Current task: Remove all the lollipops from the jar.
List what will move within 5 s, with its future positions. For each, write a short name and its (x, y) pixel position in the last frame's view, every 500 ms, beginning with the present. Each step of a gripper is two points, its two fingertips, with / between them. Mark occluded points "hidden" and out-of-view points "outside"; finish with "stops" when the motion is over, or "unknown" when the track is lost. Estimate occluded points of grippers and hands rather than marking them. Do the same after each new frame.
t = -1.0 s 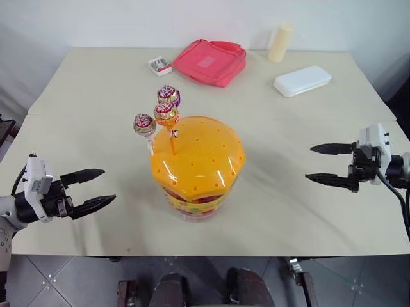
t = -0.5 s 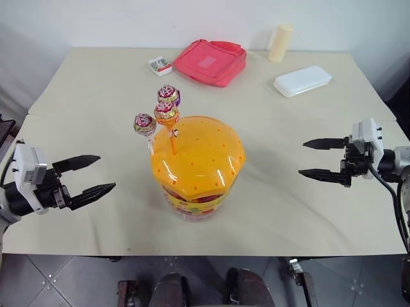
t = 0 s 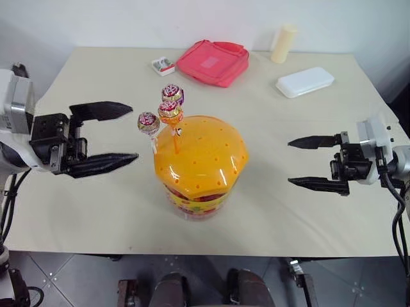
white lollipop: (150, 130) (152, 129) (127, 93) (97, 47) (77, 142) (73, 157) hidden hidden hidden hidden (72, 157)
purple lollipop: (174, 101) (176, 100) (174, 101) (174, 101) (179, 100) (177, 100) (175, 100) (174, 100) (173, 100) (194, 97) (221, 92)
left gripper: (133, 109)/(139, 155) (166, 132)/(161, 162) (139, 101)/(140, 114) (106, 58)/(112, 63) (83, 148)/(81, 152) (78, 159)/(79, 162) (113, 143)/(112, 157) (152, 124)/(148, 150) (192, 105)/(184, 143) (190, 95)/(185, 120) (188, 84)/(187, 94)
right gripper: (288, 144)/(288, 180) (299, 141)/(293, 176) (305, 135)/(298, 171) (310, 127)/(304, 164) (296, 128)/(293, 164) (292, 129)/(290, 164) (300, 126)/(296, 164) (309, 123)/(304, 164) (318, 120)/(313, 164) (322, 115)/(312, 159) (325, 111)/(313, 154)

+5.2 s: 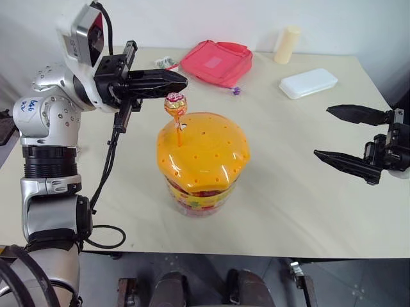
purple lollipop: (232, 90) (241, 98) stops
orange lollipop: (176, 114) (177, 115) (177, 114) (177, 114) (177, 114) (179, 114) (182, 113) (152, 64) (125, 108) (114, 157) (113, 162)
left gripper: (187, 79)/(188, 83) (175, 72)/(176, 77) (161, 87)/(165, 97) (153, 100)/(160, 123) (162, 107)/(162, 145) (176, 110)/(173, 140) (188, 110)/(190, 120) (156, 61)/(159, 67) (127, 105)/(130, 108) (120, 154)/(122, 157) (125, 150)/(132, 161)
right gripper: (326, 109)/(313, 152) (319, 106)/(308, 147) (315, 109)/(305, 149) (314, 109)/(305, 149) (314, 112)/(307, 152) (319, 115)/(311, 156) (326, 116)/(315, 157) (322, 113)/(312, 153) (314, 110)/(307, 150) (311, 113)/(305, 153) (311, 123)/(306, 160)

